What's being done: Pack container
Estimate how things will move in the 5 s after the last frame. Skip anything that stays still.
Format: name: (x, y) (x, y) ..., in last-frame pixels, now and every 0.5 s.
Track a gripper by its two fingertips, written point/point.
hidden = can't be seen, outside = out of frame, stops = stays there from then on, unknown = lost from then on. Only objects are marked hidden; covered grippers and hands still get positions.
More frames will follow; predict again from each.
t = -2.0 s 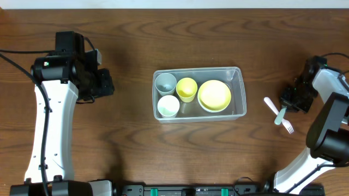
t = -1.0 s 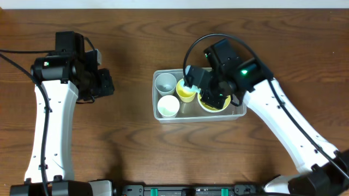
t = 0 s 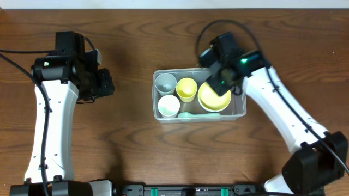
robot's right gripper: (214, 85)/(224, 77) (267, 73)/(283, 97) (287, 106)/(290, 131) (289, 118)/(286, 142) (292, 117)/(286, 140) (293, 120)/(287, 141) (293, 121)/(287, 143) (292, 122)/(287, 140) (294, 117)/(289, 133) (295, 115)/(290, 130) (292, 122)/(289, 133)

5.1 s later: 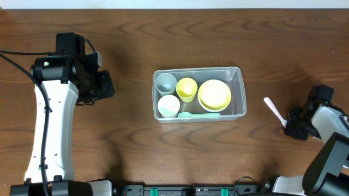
pale pink plastic fork: (278, 115) (277, 116) (275, 115) (274, 114) (274, 114) (274, 116) (273, 118) (271, 120) (271, 121) (271, 124) (286, 86)
robot's right gripper: (291, 123)/(288, 134) (291, 124)/(289, 133) (291, 125)/(289, 132) (293, 118)/(290, 129) (288, 116)/(286, 127) (286, 118)/(285, 126) (285, 119)/(285, 125) (285, 120)/(284, 125) (284, 122)/(284, 123) (284, 121)/(285, 121) (293, 65)/(293, 65)

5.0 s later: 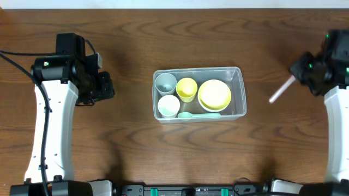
pale pink plastic fork: (286, 86) hidden hidden hidden (207, 113) (207, 118) stops
robot's left gripper: (102, 96)/(113, 93) (102, 96)/(113, 93) (102, 96)/(113, 93) (102, 96)/(113, 93) (102, 96)/(113, 93) (102, 96)/(113, 93) (108, 76)/(136, 75) (106, 78)/(134, 77) (96, 107)/(128, 107) (91, 133)/(123, 134) (91, 133)/(123, 134)
robot's right gripper: (293, 65)/(293, 65) (218, 69)/(218, 69) (194, 91)/(194, 91) (193, 93)/(193, 93) (195, 108)/(198, 98) (189, 103)/(197, 83) (251, 49)/(280, 50) (263, 61)/(293, 65) (277, 86)/(313, 90) (277, 122)/(314, 126) (267, 138)/(302, 140)

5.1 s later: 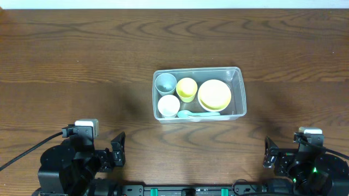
robot's left gripper: (91, 133)/(123, 134) (91, 133)/(123, 134) (91, 133)/(123, 134) (91, 133)/(123, 134) (91, 133)/(123, 134) (91, 133)/(123, 134) (91, 135)/(123, 136) (92, 133)/(122, 133) (96, 112)/(126, 114) (92, 110)/(122, 111) (91, 111)/(121, 111)
robot's right gripper: (267, 138)/(301, 139) (272, 130)/(308, 131) (263, 117)/(297, 115) (259, 106)/(293, 104) (252, 111)/(283, 108) stops

